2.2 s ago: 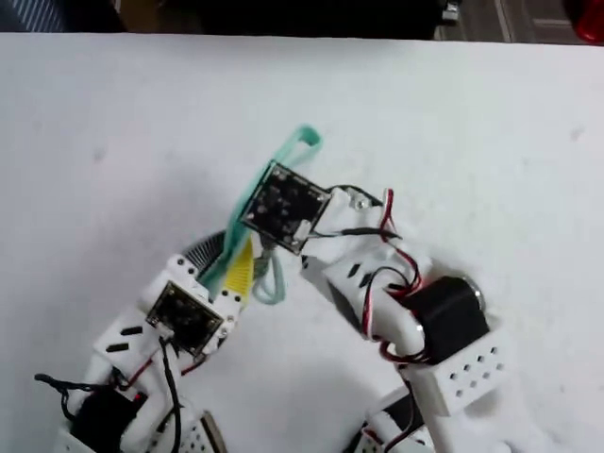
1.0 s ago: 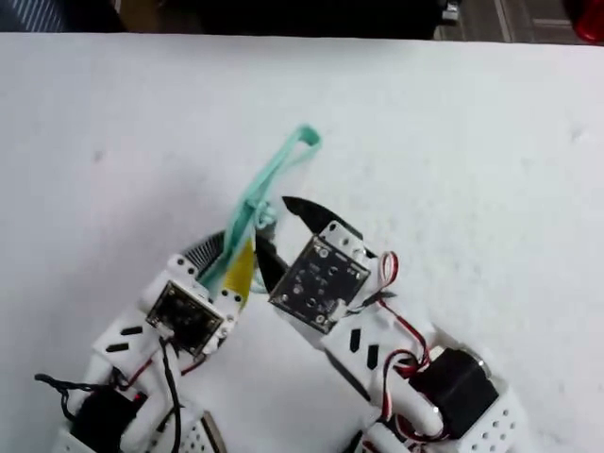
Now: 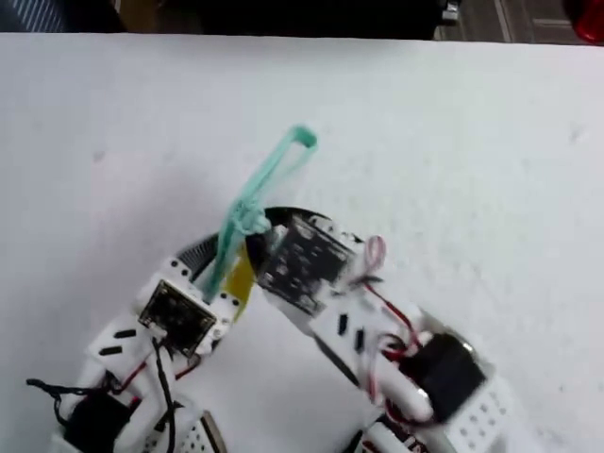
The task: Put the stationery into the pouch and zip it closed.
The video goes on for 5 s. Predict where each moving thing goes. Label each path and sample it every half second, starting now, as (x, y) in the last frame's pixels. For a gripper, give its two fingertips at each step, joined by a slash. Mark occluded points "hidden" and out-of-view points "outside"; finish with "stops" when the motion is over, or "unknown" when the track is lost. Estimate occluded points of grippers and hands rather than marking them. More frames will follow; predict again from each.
translucent teal zipper pouch: (252, 224) (247, 230) (240, 234) (236, 236) (237, 234) (236, 229) (238, 228) (237, 225) (238, 227) (240, 230) (242, 232)
left gripper: (230, 231)/(244, 238) (213, 235)/(246, 251) (204, 237)/(242, 252) (200, 243)/(222, 244) (202, 241)/(224, 241) (204, 243)/(222, 246) (207, 241)/(225, 245) (207, 239)/(226, 243) (207, 242)/(226, 245) (207, 244)/(226, 248) (207, 247)/(226, 250)
right gripper: (246, 224)/(260, 210) (241, 216)/(253, 195) (238, 216)/(250, 193) (238, 183)/(248, 169) (250, 160)/(259, 150) (275, 115)/(282, 107) (279, 102)/(286, 94) (277, 96)/(283, 89) (295, 129)/(302, 122) (314, 162)/(320, 155) (332, 195)/(339, 188)

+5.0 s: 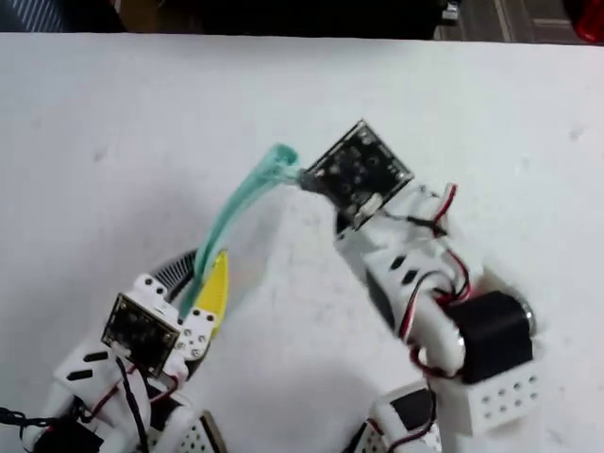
translucent teal zipper pouch: (242, 232) (244, 232) (246, 232) (248, 232) (248, 230) (249, 229) (249, 217) (255, 179) (301, 183) (298, 199) (294, 215)
left gripper: (207, 247)/(226, 250) (207, 248)/(226, 250) (207, 248)/(226, 251) (208, 248)/(226, 252) (210, 248)/(227, 253) (212, 248)/(228, 257) (216, 250)/(240, 269) (204, 252)/(261, 283) (160, 228)/(224, 246) (165, 224)/(226, 243) (169, 221)/(228, 239)
right gripper: (332, 195)/(339, 188) (313, 210)/(341, 183) (293, 224)/(342, 178) (274, 229)/(335, 177) (257, 219)/(312, 180) (245, 208)/(289, 184) (251, 188)/(267, 179) (262, 145)/(276, 139) (329, 144)/(341, 141) (349, 175)/(361, 172) (369, 206)/(381, 203)

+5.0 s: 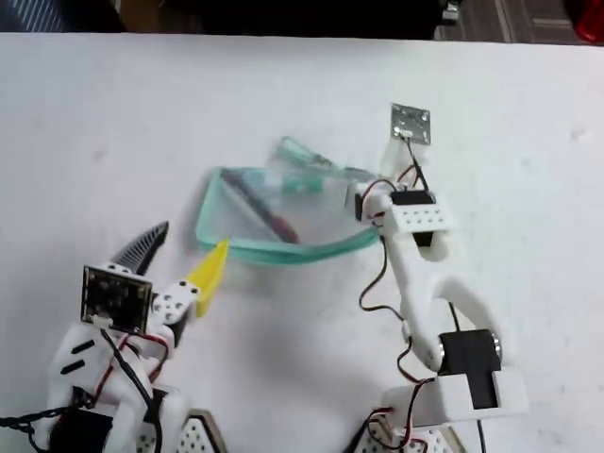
translucent teal zipper pouch: (294, 215) (295, 226) stops
left gripper: (169, 221)/(228, 239) (169, 221)/(228, 238) (156, 248)/(217, 274) (93, 309)/(173, 319) (110, 271)/(181, 281) (149, 263)/(205, 271) (163, 282)/(215, 290) (163, 296)/(211, 303) (166, 303)/(204, 310) (171, 308)/(196, 314) (174, 310)/(192, 316)
right gripper: (369, 206)/(381, 203) (369, 208)/(387, 204) (387, 179)/(407, 177) (413, 221)/(427, 218) (404, 274)/(416, 268) (386, 249)/(398, 246) (411, 251)/(425, 250) (413, 291)/(428, 289) (407, 310)/(422, 308) (400, 310)/(415, 308) (397, 310)/(412, 308)

